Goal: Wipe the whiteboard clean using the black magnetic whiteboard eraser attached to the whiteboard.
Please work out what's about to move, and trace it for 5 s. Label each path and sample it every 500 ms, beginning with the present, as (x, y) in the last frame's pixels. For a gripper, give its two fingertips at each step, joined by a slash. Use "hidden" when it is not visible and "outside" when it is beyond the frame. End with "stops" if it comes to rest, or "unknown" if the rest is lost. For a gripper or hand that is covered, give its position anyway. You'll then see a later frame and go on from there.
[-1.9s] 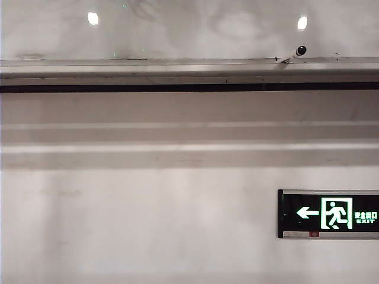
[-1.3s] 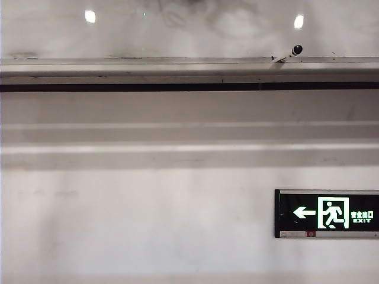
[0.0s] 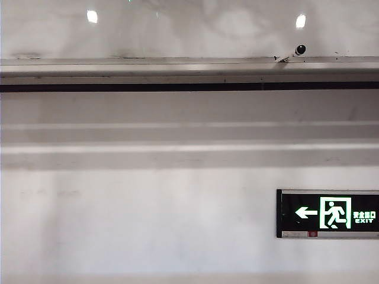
left gripper: outside outside outside outside outside outside outside (20, 29)/(19, 34) (11, 28)/(10, 34) outside outside

